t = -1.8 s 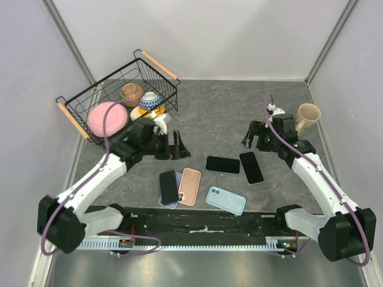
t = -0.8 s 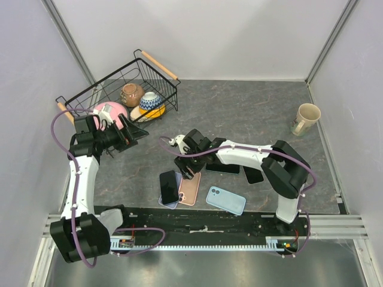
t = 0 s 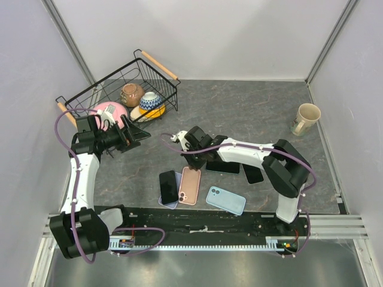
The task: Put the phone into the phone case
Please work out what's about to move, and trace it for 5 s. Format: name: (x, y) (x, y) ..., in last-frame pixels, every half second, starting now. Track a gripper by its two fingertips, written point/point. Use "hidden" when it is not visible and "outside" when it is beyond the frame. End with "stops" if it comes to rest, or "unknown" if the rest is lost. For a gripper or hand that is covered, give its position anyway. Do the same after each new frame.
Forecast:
pink phone case: (190, 186) (210, 147) (220, 133) (210, 134) (202, 136) stops
robot's left gripper: (141, 142)/(150, 135) (140, 141)/(149, 134) (143, 140)/(153, 134) (159, 145)/(171, 141) (159, 147)/(173, 143) (156, 149)/(171, 145) (164, 155)/(179, 153) (189, 164)/(204, 165) (200, 160)/(214, 161) (177, 164)/(189, 158) (195, 162)/(205, 157)
robot's right gripper: (191, 166)/(191, 166) (219, 130)/(219, 130) (237, 127)/(237, 127) (222, 135)/(222, 135) (215, 131)/(222, 130) (211, 126)/(229, 124) (216, 141)/(234, 139) (233, 151)/(252, 151) (235, 156)/(250, 158) (231, 165)/(244, 166) (231, 166)/(243, 167)

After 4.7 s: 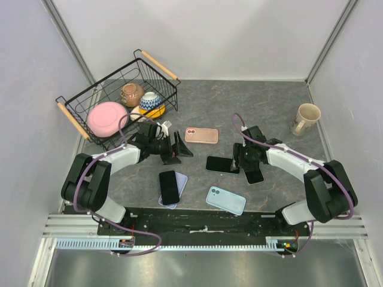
black phone with teal edge: (223, 165) (222, 165) (219, 166) (219, 167) (224, 171) (217, 165) (198, 142) (189, 137) stops
black phone with silver edge: (251, 167) (251, 167) (247, 166) (244, 165) (242, 163) stops
robot's left gripper: (182, 161)/(193, 155) (200, 169)/(211, 163) (201, 166)/(212, 161) (206, 166)/(212, 162) (214, 165)/(214, 165) (208, 158)/(208, 158) (178, 133)/(178, 133) (175, 134)/(175, 134) stops
robot's right gripper: (232, 168)/(244, 170) (230, 163)/(241, 165) (227, 160)/(236, 161) (226, 159)/(233, 160) (224, 160)/(231, 161) (223, 156)/(234, 158) (219, 135)/(233, 137) (212, 126)/(220, 125) (206, 139)/(210, 138) (207, 138)/(209, 138) (207, 137)/(207, 137)

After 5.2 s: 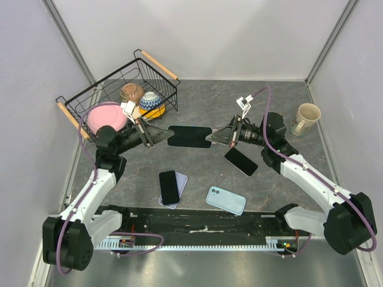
pink phone case: (202, 136) (202, 136) (202, 136) (202, 136) (201, 137) (197, 146) (199, 160) stops
black phone with teal edge: (190, 136) (203, 136) (230, 135) (247, 137) (246, 137) (244, 137) (242, 136) (241, 136) (231, 140) (221, 143) (211, 146)
robot's left gripper: (174, 132)/(174, 132) (166, 127)/(175, 126) (179, 136)/(192, 135) (182, 137)/(188, 137) (187, 135)/(187, 135) (180, 147)/(180, 147) (183, 159)/(183, 159) (176, 151)/(191, 150) (157, 138)/(169, 135) (162, 145)/(171, 142) (180, 147)/(188, 146)
robot's right gripper: (207, 138)/(207, 138) (216, 137)/(216, 137) (255, 135)/(255, 135) (258, 137)/(258, 137) (257, 138)/(257, 138) (256, 138)/(256, 138) (254, 136)/(254, 136) (253, 136)/(253, 136) (242, 139)/(242, 139) (235, 140)/(235, 140) (223, 144)/(223, 144)

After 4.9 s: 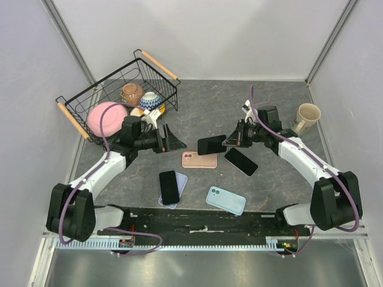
black phone with teal edge: (212, 145) (202, 154) (199, 155) (199, 155) (199, 157) (198, 157) (200, 158) (201, 159) (201, 160) (199, 160) (197, 160)
robot's left gripper: (177, 148)/(186, 146) (184, 144)/(193, 143) (182, 145)/(192, 144) (180, 146)/(190, 145) (172, 148)/(185, 146) (175, 159)/(188, 156) (184, 156)/(195, 153) (186, 155)/(197, 153) (186, 155)/(197, 153) (177, 146)/(190, 144) (176, 147)/(186, 146)
robot's right gripper: (224, 144)/(224, 144) (214, 151)/(214, 151) (211, 152)/(211, 152) (210, 153)/(210, 153) (211, 156)/(211, 156) (211, 155)/(211, 155) (215, 157)/(215, 157) (217, 159)/(217, 159) (216, 162)/(216, 162) (214, 162)/(214, 162) (211, 161)/(211, 161)

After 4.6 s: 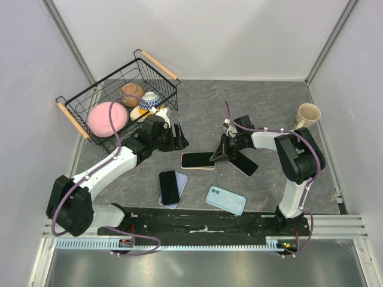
robot's left gripper: (175, 145)/(188, 143) (180, 149)/(186, 148) (197, 158)/(197, 158) (201, 164)/(201, 164) (202, 161)/(202, 161) stops
robot's right gripper: (212, 161)/(212, 161) (210, 161)/(210, 161) (210, 162)/(210, 162) (210, 162)/(210, 162) (210, 162)/(210, 162) (209, 161)/(212, 161) (208, 154)/(220, 154) (213, 146)/(224, 149) (211, 160)/(217, 161) (210, 165)/(213, 166) (211, 165)/(212, 166)

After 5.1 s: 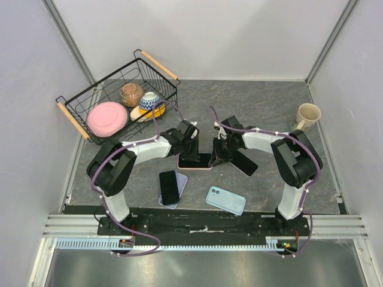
robot's left gripper: (199, 160)/(199, 160) (197, 161)/(197, 161) (195, 161)/(195, 161) (194, 162)/(194, 162) (194, 162)/(194, 162) (194, 162)/(194, 162) (194, 162)/(194, 162) (194, 162)/(194, 162) (193, 162)/(193, 162) (190, 152)/(193, 152) (168, 152)/(179, 149)
robot's right gripper: (211, 165)/(212, 166) (211, 165)/(213, 164) (206, 150)/(216, 150) (212, 151)/(219, 152) (211, 157)/(215, 158) (210, 158)/(212, 158) (210, 158)/(212, 159) (211, 160)/(213, 160) (211, 156)/(212, 155) (203, 149)/(208, 148) (218, 137)/(225, 138)

